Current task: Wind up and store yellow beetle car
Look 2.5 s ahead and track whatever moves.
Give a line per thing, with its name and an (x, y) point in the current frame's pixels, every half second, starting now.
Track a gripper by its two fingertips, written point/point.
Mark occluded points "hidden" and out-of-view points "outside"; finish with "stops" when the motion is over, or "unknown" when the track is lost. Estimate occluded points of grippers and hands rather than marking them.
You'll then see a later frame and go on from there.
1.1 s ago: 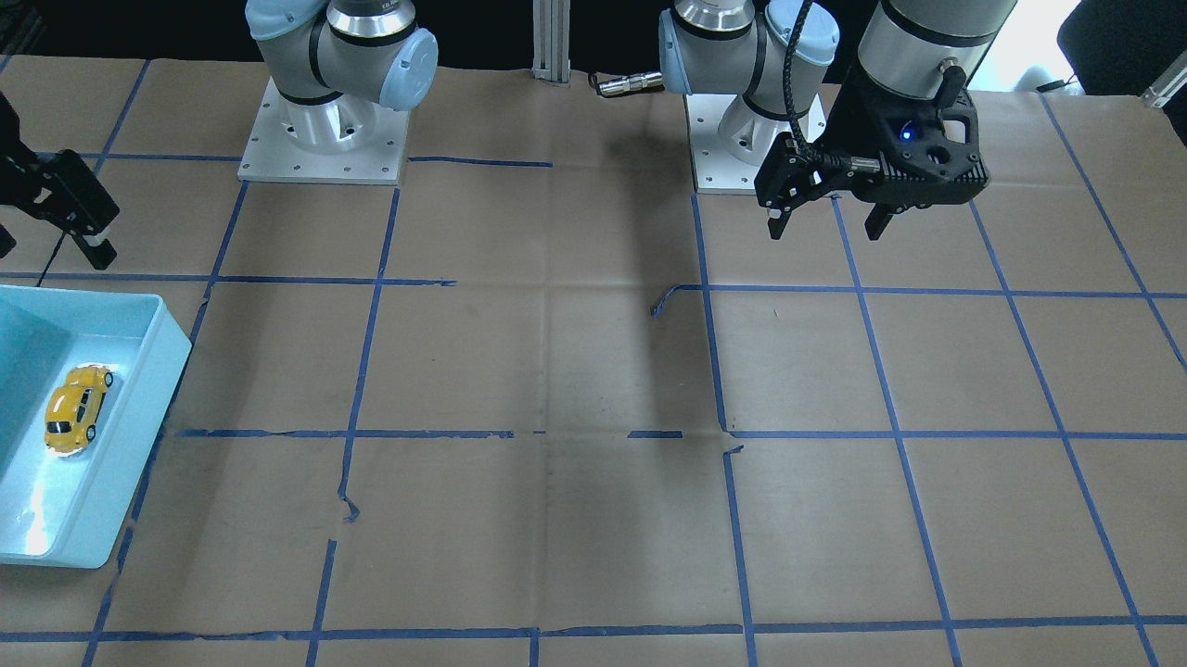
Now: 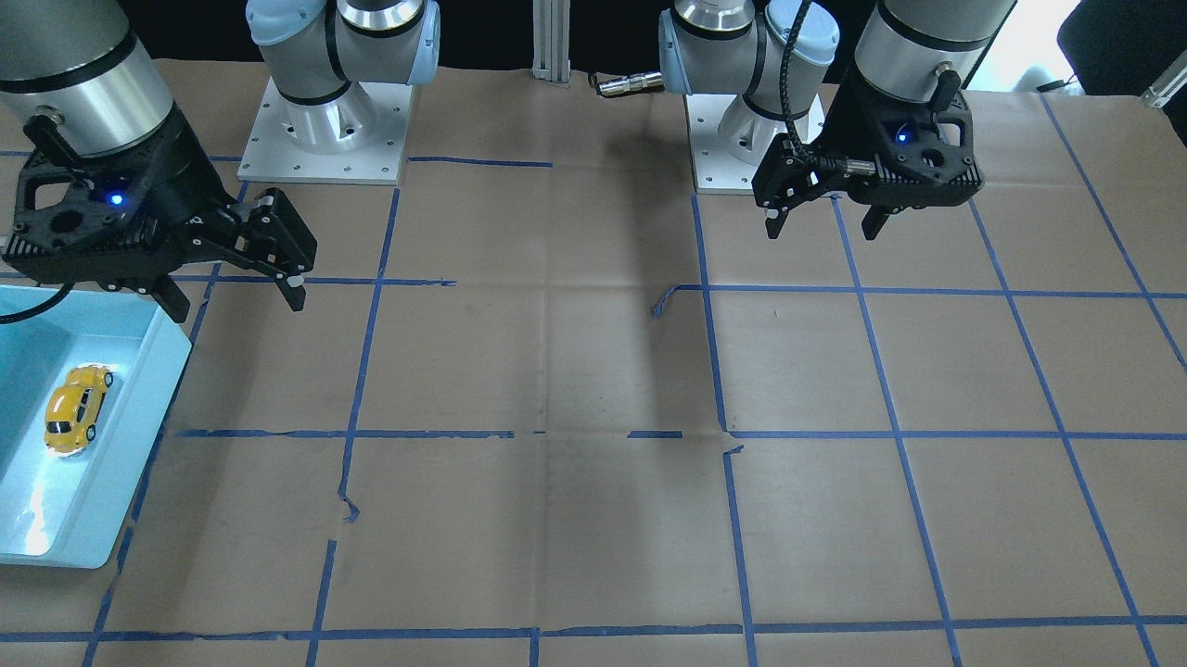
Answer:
robot's right gripper: (294, 304)/(189, 313) (312, 303)/(209, 313) (309, 306)/(211, 307) (315, 320)/(218, 319) stops

